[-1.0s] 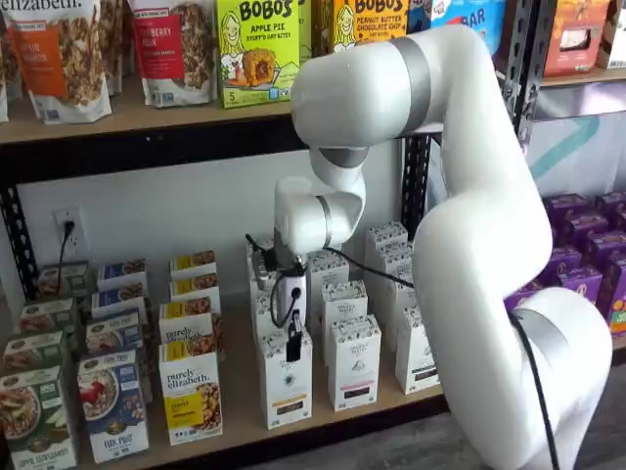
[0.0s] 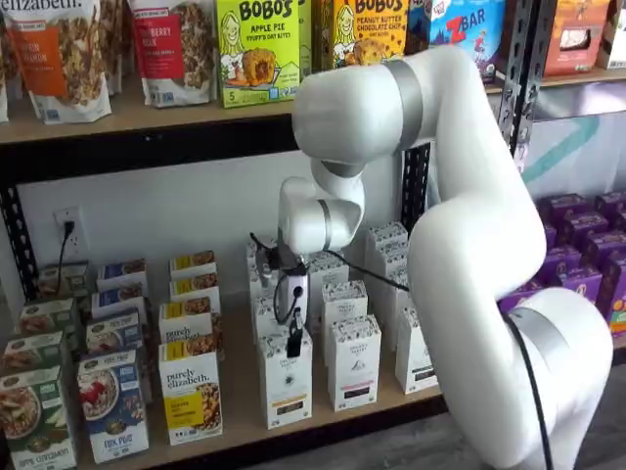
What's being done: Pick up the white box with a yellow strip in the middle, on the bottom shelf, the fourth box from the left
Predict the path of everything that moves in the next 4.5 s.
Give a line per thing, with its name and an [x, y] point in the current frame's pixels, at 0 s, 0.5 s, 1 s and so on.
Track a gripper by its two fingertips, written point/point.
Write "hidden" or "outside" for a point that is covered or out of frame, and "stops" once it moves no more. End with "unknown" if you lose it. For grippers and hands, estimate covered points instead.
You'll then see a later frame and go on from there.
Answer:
white box with yellow strip: [287, 379] [287, 379] [287, 379] [287, 379] [287, 379] [288, 381] [288, 384] [291, 386] [291, 392] [294, 392]
gripper: [293, 351]/[284, 323] [287, 355]/[279, 327] [290, 358]/[282, 329] [295, 362]/[286, 335] [293, 368]/[285, 343] [291, 368]/[285, 349] [291, 367]/[286, 353] [295, 368]/[290, 353] [294, 374]/[289, 359] [298, 373]/[293, 357]

